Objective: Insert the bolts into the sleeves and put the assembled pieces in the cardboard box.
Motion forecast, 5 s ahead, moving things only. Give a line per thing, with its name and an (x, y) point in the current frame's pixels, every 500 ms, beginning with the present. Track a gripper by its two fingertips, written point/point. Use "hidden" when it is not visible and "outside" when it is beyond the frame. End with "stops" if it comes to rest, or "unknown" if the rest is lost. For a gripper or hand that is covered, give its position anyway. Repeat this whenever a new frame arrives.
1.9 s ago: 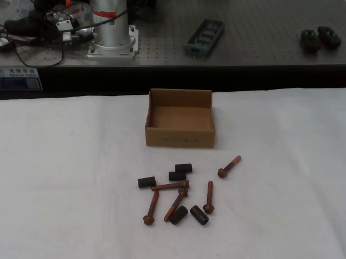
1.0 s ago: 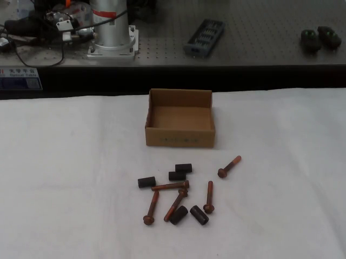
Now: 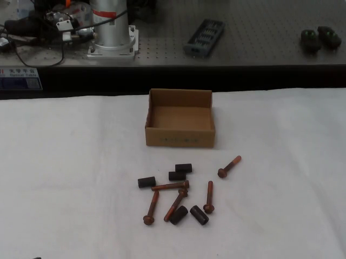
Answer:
left gripper: outside (35, 251)/(39, 258) (32, 250)/(37, 257) (28, 248)/(33, 257) (25, 247)/(29, 255) (23, 247)/(28, 255) (23, 247)/(28, 255) (23, 247)/(28, 255) (22, 246)/(27, 254) (20, 245)/(26, 253) (20, 244)/(25, 253)
right gripper: outside outside (302, 155)/(315, 177) (265, 141)/(288, 170) (233, 144)/(252, 171) (229, 152)/(245, 178) (226, 158)/(242, 183) (223, 159)/(239, 183) (225, 154)/(240, 178) (230, 152)/(247, 175) (234, 153)/(253, 176)

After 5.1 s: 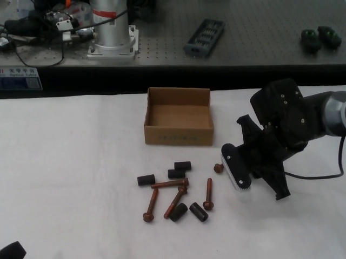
left gripper: (20, 244)/(25, 253) (20, 244)/(25, 253) (20, 244)/(25, 253) (19, 244)/(25, 253) (19, 244)/(25, 253) (19, 244)/(25, 253) (19, 244)/(25, 253) (19, 244)/(24, 252) (18, 243)/(23, 252) (17, 239)/(22, 248) (16, 229)/(21, 239)
right gripper: (235, 153)/(254, 176) (239, 151)/(259, 175) (225, 151)/(241, 176) (222, 149)/(239, 172) (224, 151)/(240, 172) (224, 154)/(236, 169) (223, 156)/(232, 167) (223, 157)/(230, 165) (224, 157)/(229, 165) (222, 150)/(227, 157) (224, 130)/(226, 137)

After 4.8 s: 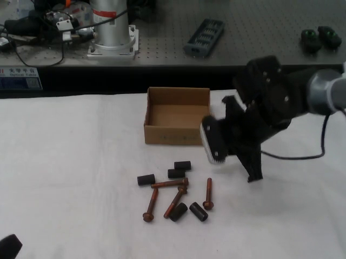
copper bolt: hidden (230, 109) (264, 137) (298, 166) (305, 188) (303, 186) (303, 186) (307, 183) (309, 182) (295, 157) (266, 96)
black sleeve: (146, 180) (146, 180) (146, 180) (146, 180) (146, 180) (146, 180) (146, 180) (146, 181) (140, 177) (152, 156) (199, 164)
left gripper: (16, 236)/(22, 245) (15, 219)/(20, 229) (59, 194)/(54, 209) (103, 168)/(88, 188) (137, 163)/(123, 179) (151, 183)/(132, 196) (145, 193)/(128, 206) (146, 189)/(130, 205) (140, 182)/(128, 202) (153, 160)/(145, 178) (204, 170)/(201, 187)
right gripper: (221, 145)/(226, 152) (230, 108)/(227, 114) (262, 134)/(259, 141) (295, 160)/(291, 167) (301, 183)/(296, 190) (299, 181)/(295, 188) (299, 181)/(295, 188) (303, 179)/(299, 186) (305, 178)/(300, 186) (292, 153)/(288, 160) (264, 90)/(262, 95)

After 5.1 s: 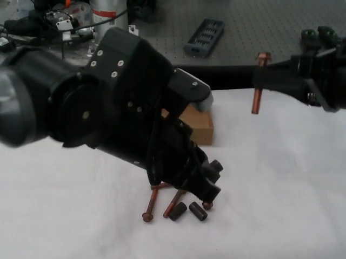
copper bolt: (259, 81) (256, 58) (261, 54) (265, 54) (263, 55) stops
black sleeve: (211, 170) (217, 152) (223, 122) (232, 109) (240, 96) (240, 99) (240, 101) (244, 105) (250, 103) (251, 95) (252, 91)
left gripper: (217, 177)/(215, 195) (224, 158)/(219, 173) (231, 128)/(208, 139) (239, 112)/(240, 117) (246, 100)/(247, 105) (246, 102)/(247, 107) (246, 105)/(247, 110) (250, 108)/(251, 113) (257, 107)/(258, 112) (258, 98)/(259, 103) (259, 95)/(259, 100)
right gripper: (257, 74)/(256, 79) (254, 50)/(251, 54) (258, 46)/(256, 51) (262, 45)/(260, 50) (260, 47)/(258, 51) stops

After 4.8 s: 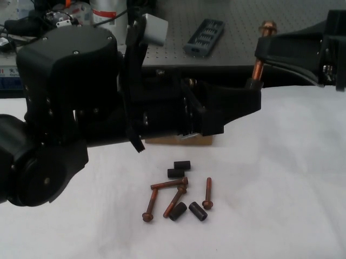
copper bolt: (262, 55) (263, 60) (264, 65) (259, 70) (240, 74) (188, 85) (178, 93) (178, 107) (176, 120) stops
black sleeve: (252, 92) (253, 90) (253, 88) (251, 85) (241, 67) (191, 76) (181, 87) (181, 103) (177, 119) stops
left gripper: (258, 96)/(259, 100) (260, 94)/(260, 99) (261, 92)/(262, 98) (258, 88)/(259, 93) (249, 73)/(249, 78) (196, 80)/(194, 85) (188, 90)/(181, 94) (190, 97)/(177, 101) (187, 97)/(171, 104) (178, 94)/(162, 106) (165, 99)/(148, 113)
right gripper: (259, 46)/(257, 51) (261, 51)/(258, 56) (262, 56)/(260, 61) (261, 67)/(263, 71) (242, 77)/(262, 94) (269, 136)/(273, 144) (281, 159)/(281, 164) (284, 166)/(284, 171) (284, 167)/(285, 173) (294, 175)/(295, 180) (308, 182)/(310, 188)

